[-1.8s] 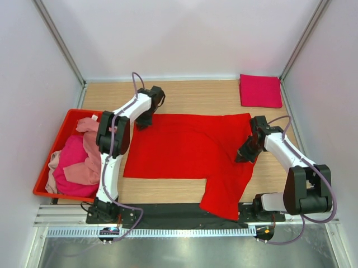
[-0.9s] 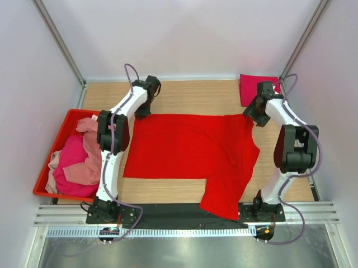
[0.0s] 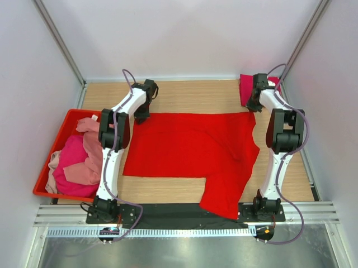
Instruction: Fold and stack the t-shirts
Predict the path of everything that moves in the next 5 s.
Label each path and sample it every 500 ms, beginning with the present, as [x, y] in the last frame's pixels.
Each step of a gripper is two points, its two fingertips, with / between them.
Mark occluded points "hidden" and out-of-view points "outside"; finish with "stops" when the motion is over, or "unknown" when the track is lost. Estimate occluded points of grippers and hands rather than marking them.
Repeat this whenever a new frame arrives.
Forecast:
robot's left gripper: [138, 124]/[138, 124] [135, 123]/[139, 123] [142, 121]/[148, 121] [146, 137]/[152, 137] [147, 138]/[153, 138] [146, 141]/[152, 141] [149, 135]/[155, 134] [149, 137]/[155, 136] stops
robot's right gripper: [252, 111]/[252, 111] [254, 106]/[262, 109] [227, 125]/[236, 126] [225, 148]/[234, 148] [232, 143]/[240, 143] [232, 132]/[239, 132] [227, 145]/[232, 144] [228, 146]/[232, 145] [230, 136]/[230, 136] [237, 124]/[237, 124] [231, 123]/[235, 122]

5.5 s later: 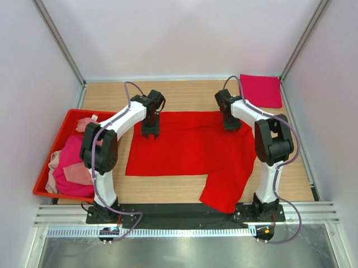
robot's left gripper: [149, 138]/[155, 138] [148, 140]/[154, 141] [148, 140]/[154, 141] [148, 139]/[154, 139] [149, 138]/[155, 138] [150, 138]/[156, 138] [150, 138]/[156, 138] [152, 133]/[158, 133] [145, 128]/[151, 127] [144, 127]/[150, 126] [145, 124]/[151, 123]
robot's right gripper: [233, 132]/[236, 131] [235, 132]/[237, 132] [233, 133]/[237, 133] [232, 133]/[236, 133] [234, 133]/[234, 133] [230, 129]/[230, 129] [221, 154]/[222, 154] [231, 124]/[239, 128] [232, 114]/[239, 117] [245, 113]/[252, 115] [245, 107]/[253, 110]

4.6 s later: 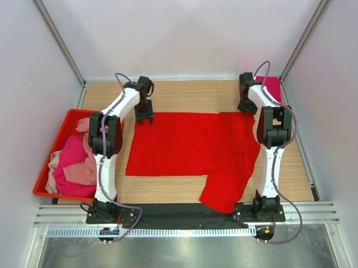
robot's left gripper: [144, 125]/[150, 124] [145, 123]/[151, 122] [144, 123]/[150, 122] [144, 120]/[152, 118] [141, 115]/[151, 113] [142, 148]/[152, 147] [130, 166]/[136, 164] [125, 167]/[133, 163] [125, 168]/[131, 164] [123, 165]/[132, 161] [152, 132]/[162, 130]
robot's right gripper: [244, 113]/[252, 115] [244, 110]/[253, 112] [252, 118]/[259, 120] [250, 114]/[257, 117] [256, 111]/[266, 114] [223, 141]/[234, 141] [217, 185]/[228, 184] [217, 183]/[228, 182] [217, 175]/[228, 176] [227, 148]/[239, 150] [239, 135]/[253, 138]

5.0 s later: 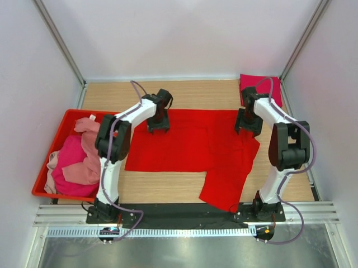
red t-shirt: [197, 147] [194, 145] [190, 142] [186, 139] [186, 139] [187, 139] [188, 139] [199, 143] stops
robot's left gripper: [154, 134]/[164, 132] [147, 132]/[158, 129] [140, 128]/[151, 125] [144, 123]/[156, 121] [148, 137]/[160, 135] [148, 134]/[159, 132] [147, 134]/[159, 132] [143, 151]/[152, 150] [131, 173]/[139, 171] [134, 180]/[140, 177] [136, 184]/[141, 182]
robot's right gripper: [239, 135]/[252, 137] [226, 129]/[238, 131] [221, 119]/[235, 120] [231, 152]/[246, 153] [227, 171]/[236, 173] [228, 171]/[236, 173] [231, 171]/[233, 172] [252, 170]/[252, 170] stops

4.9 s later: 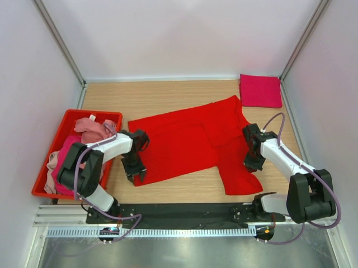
red t-shirt: [200, 145] [200, 143] [198, 138] [196, 134] [196, 131] [196, 128] stops
robot's left gripper: [135, 184]/[141, 182] [139, 183]/[139, 183] [140, 168]/[140, 168] [136, 161]/[136, 161] [136, 150]/[136, 150] [134, 148]/[134, 148] [135, 145]/[135, 145] [132, 143]/[138, 141] [139, 133]/[146, 131] [153, 144]/[156, 143] [156, 148]/[160, 147]
robot's right gripper: [251, 171]/[251, 171] [251, 171]/[251, 171] [251, 148]/[251, 148] [244, 122]/[244, 122] [240, 110]/[240, 110] [240, 112]/[240, 112] [237, 111]/[237, 111] [235, 107]/[238, 109] [222, 104]/[232, 106] [182, 128]/[185, 128] [182, 132]/[185, 132]

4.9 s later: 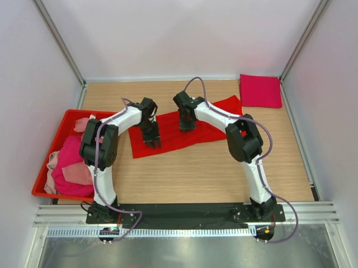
red t-shirt: [195, 127] [195, 127] [195, 127] [195, 127] [195, 127] [194, 128] [189, 132] [188, 132] [190, 133] [194, 134] [194, 134]
robot's left gripper: [156, 148]/[160, 147] [152, 136]/[156, 135] [143, 125]/[149, 124] [140, 154]/[146, 153] [141, 148]/[147, 147] [140, 153]/[145, 151] [137, 160]/[142, 158] [140, 156]/[146, 154] [141, 155]/[147, 153] [143, 152]/[149, 151] [143, 153]/[149, 151]
robot's right gripper: [183, 132]/[185, 132] [185, 132]/[188, 132] [188, 132]/[191, 132] [186, 126]/[190, 126] [205, 124]/[213, 124] [217, 137]/[221, 137] [230, 146]/[235, 147] [243, 130]/[247, 132] [253, 140]/[257, 142] [250, 129]/[258, 134] [240, 128]/[247, 133]

